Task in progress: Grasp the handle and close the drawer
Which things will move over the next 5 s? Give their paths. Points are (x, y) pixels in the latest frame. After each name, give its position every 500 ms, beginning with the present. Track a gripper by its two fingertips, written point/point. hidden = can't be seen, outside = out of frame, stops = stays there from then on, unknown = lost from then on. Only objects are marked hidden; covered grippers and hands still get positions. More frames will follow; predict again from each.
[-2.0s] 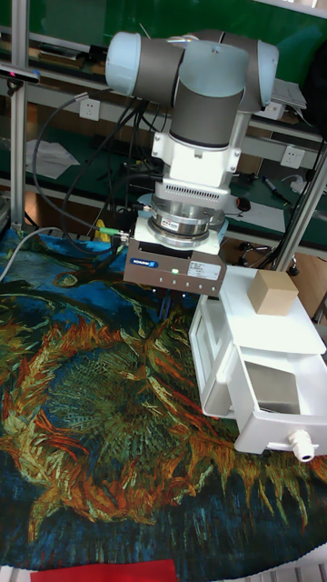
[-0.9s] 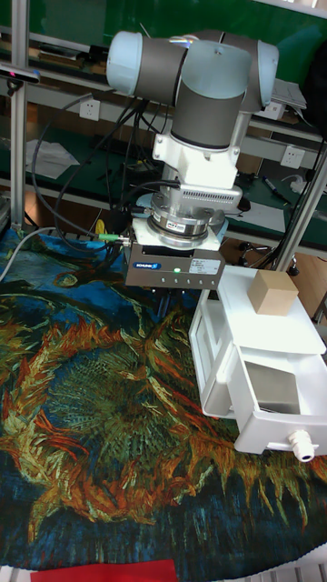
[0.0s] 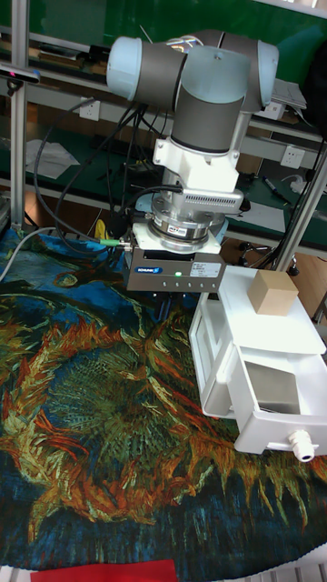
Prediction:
robot gripper: (158, 320)/(164, 321) (160, 318)/(166, 319) (161, 316)/(168, 317) (159, 315)/(166, 316) (157, 313)/(164, 314) (155, 312)/(161, 313) (163, 325)/(169, 326) (170, 338)/(176, 339) (176, 352)/(182, 353) (173, 368)/(179, 369) (169, 381)/(175, 382)

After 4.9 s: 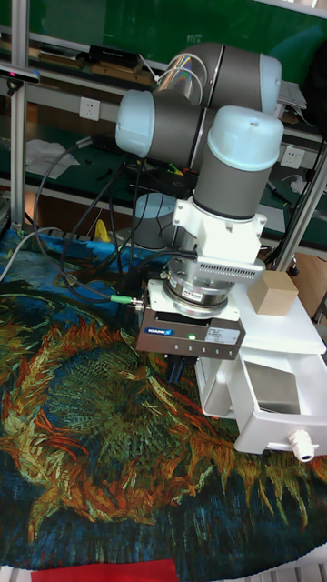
robot gripper: (170, 382)/(176, 383) (162, 381)/(168, 382) (171, 393)/(178, 395) (192, 414)/(199, 416) (210, 431)/(217, 432) (223, 442)/(230, 443) (218, 445)/(225, 446) (208, 444)/(214, 445) (212, 441)/(219, 442) (234, 437)/(242, 439) (252, 435)/(262, 436)

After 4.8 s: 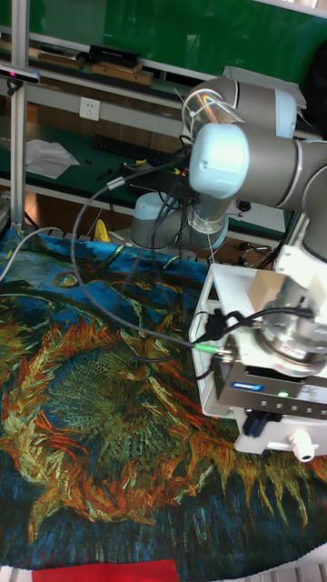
robot gripper: (248, 435)/(255, 436) (259, 435)/(272, 437) (270, 435)/(289, 437) (282, 436)/(305, 437) (289, 441)/(316, 443) (296, 446)/(325, 449) (292, 453)/(324, 456) (288, 460)/(321, 463) (288, 462)/(321, 465) (289, 463)/(320, 466) (291, 462)/(317, 466)

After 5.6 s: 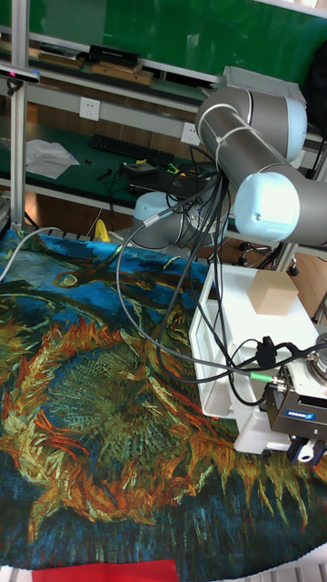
white drawer with white handle: (284, 396) (284, 393) (283, 390) (282, 387) (281, 383) (279, 377) (278, 372) (275, 370) (272, 371) (272, 367) (271, 363)
white plastic cabinet: (254, 342) (254, 341) (254, 340) (254, 339) (254, 338) (254, 337) (254, 335) (254, 334) (254, 334) (254, 333) (253, 331)
tan cube: (273, 293) (273, 292) (273, 291) (273, 290) (273, 289) (272, 288) (272, 286) (272, 286) (273, 286) (272, 285) (271, 283)
gray metal block: (272, 389) (272, 386) (271, 383) (271, 379) (270, 375) (269, 370) (267, 365) (266, 362) (265, 363) (264, 359) (263, 356)
robot gripper: (293, 461)/(314, 465) (292, 457)/(313, 461) (291, 452)/(311, 456) (289, 447)/(310, 451) (287, 442)/(308, 446) (286, 435)/(307, 439) (285, 428)/(305, 433) (281, 425)/(302, 430) (275, 428)/(296, 433) (275, 423)/(295, 428) (275, 418)/(295, 422)

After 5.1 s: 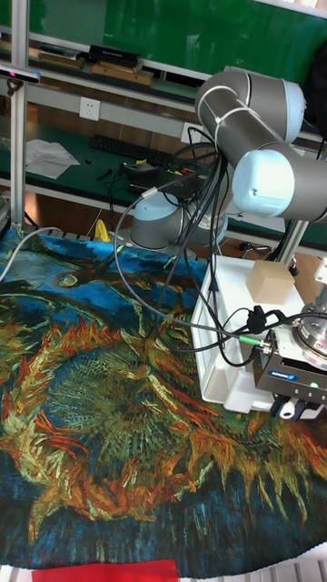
white drawer with white handle: (271, 363) (270, 358) (269, 353) (268, 350) (266, 347) (266, 346) (265, 344) (264, 341) (264, 338) (263, 336) (262, 335)
gray metal block: (263, 355) (262, 351) (261, 348) (260, 345) (259, 342) (259, 341) (258, 339) (258, 337) (257, 334) (257, 332) (256, 331)
robot gripper: (275, 417)/(295, 421) (273, 412)/(293, 416) (272, 406)/(291, 411) (270, 402)/(289, 406) (268, 398)/(287, 403) (267, 397)/(285, 402) (265, 395)/(284, 399) (264, 390)/(282, 394) (263, 385)/(281, 389) (262, 382)/(280, 386) (261, 382)/(279, 386)

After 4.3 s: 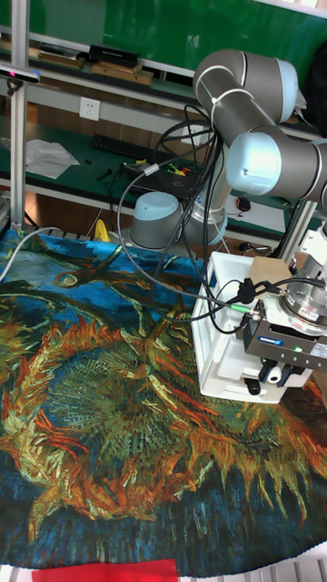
white drawer with white handle: (263, 336) (263, 335) (262, 333) (260, 328) (259, 323) (258, 319) (257, 318) (257, 318) (257, 318) (257, 319) (258, 321)
robot gripper: (263, 382)/(281, 386) (261, 382)/(279, 386) (260, 380)/(278, 385) (258, 372)/(276, 377) (257, 365)/(274, 369) (256, 360)/(273, 364) (255, 359)/(272, 363) (254, 358)/(271, 362) (254, 358)/(271, 362) (254, 361)/(271, 365) (254, 363)/(272, 367)

